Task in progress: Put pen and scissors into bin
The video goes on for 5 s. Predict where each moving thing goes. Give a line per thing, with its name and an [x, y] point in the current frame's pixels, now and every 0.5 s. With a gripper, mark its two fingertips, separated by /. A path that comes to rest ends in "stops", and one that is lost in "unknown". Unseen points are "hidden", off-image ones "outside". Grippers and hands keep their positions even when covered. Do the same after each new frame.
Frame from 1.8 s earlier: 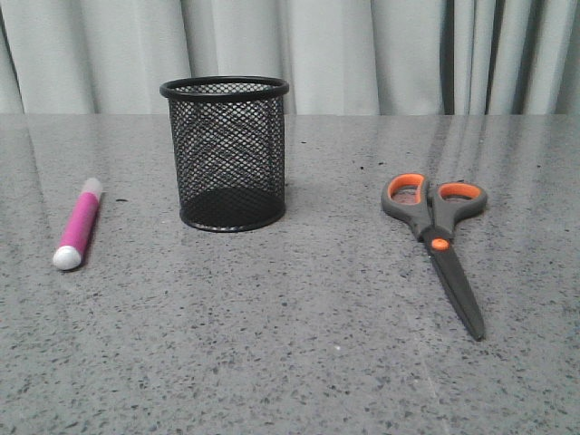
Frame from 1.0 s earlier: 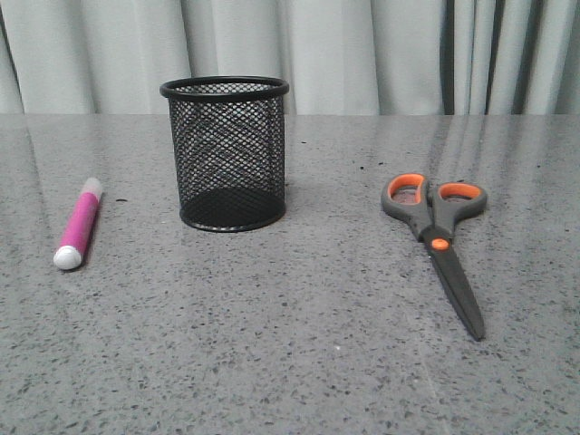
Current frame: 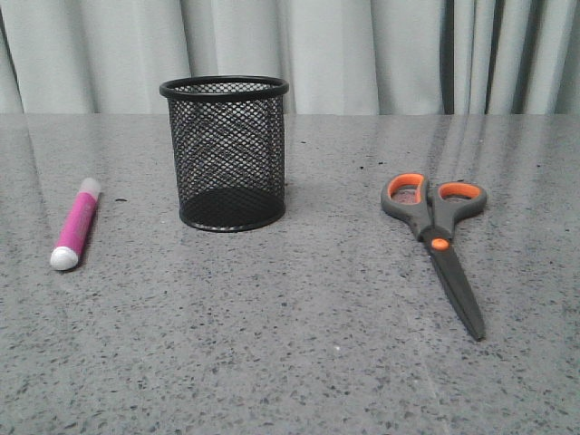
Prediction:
pink pen: [76, 224] [76, 224] [76, 224] [76, 224] [76, 224] [76, 224] [76, 224] [66, 221] [48, 208] [33, 4] [120, 30]
robot's left gripper: outside outside outside outside outside [52, 165]/[86, 161] [77, 204]/[110, 205] [89, 210]/[115, 211] [91, 210]/[101, 211] outside outside

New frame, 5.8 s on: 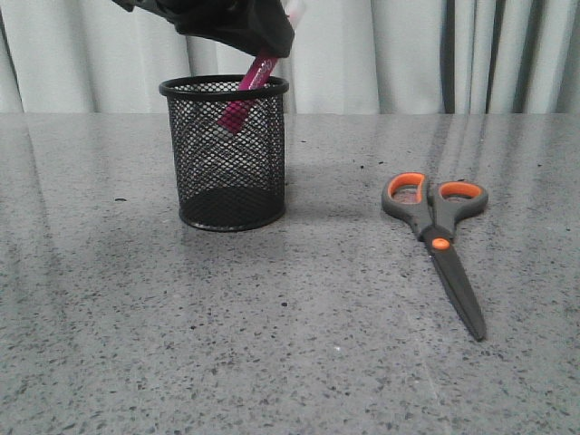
pink pen: [259, 72] [232, 132] stops
grey and orange scissors: [440, 237] [440, 237] [440, 237] [440, 237] [440, 237] [441, 237] [443, 237] [446, 235] [440, 199] [392, 33] [284, 0]
robot's left gripper: [287, 48]/[299, 47] outside outside outside outside outside outside outside outside outside outside
robot's right gripper: outside outside outside [534, 85]/[578, 112] [429, 189]/[479, 186] [405, 226]/[455, 222] [401, 225]/[452, 221] [410, 225]/[447, 221] [426, 211]/[453, 208] outside outside

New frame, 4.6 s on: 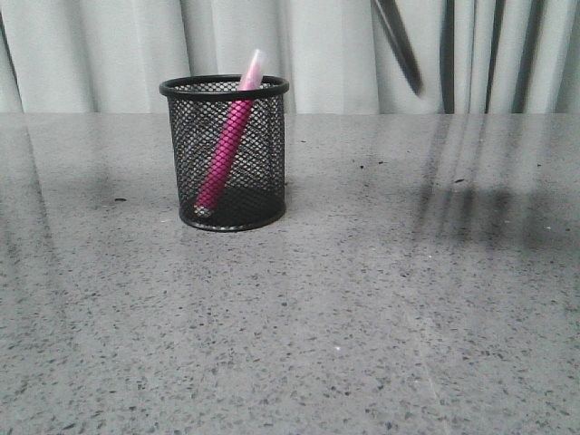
pink pen: [230, 133] [230, 133] [231, 134] [229, 136] [222, 139] [218, 137] [211, 135] [205, 133] stops
grey and orange scissors: [382, 0] [269, 0] [228, 13] [233, 32] [233, 34] [226, 59] [203, 83] [183, 98] stops
black mesh bin: [227, 153] [227, 153] [228, 153] [227, 155] [222, 158] [218, 156] [214, 155] stops
robot's right gripper: outside outside outside [209, 9]/[231, 15] outside/[232, 6] [205, 40]/[226, 45] [200, 46]/[224, 51] [178, 30]/[215, 39] outside outside outside

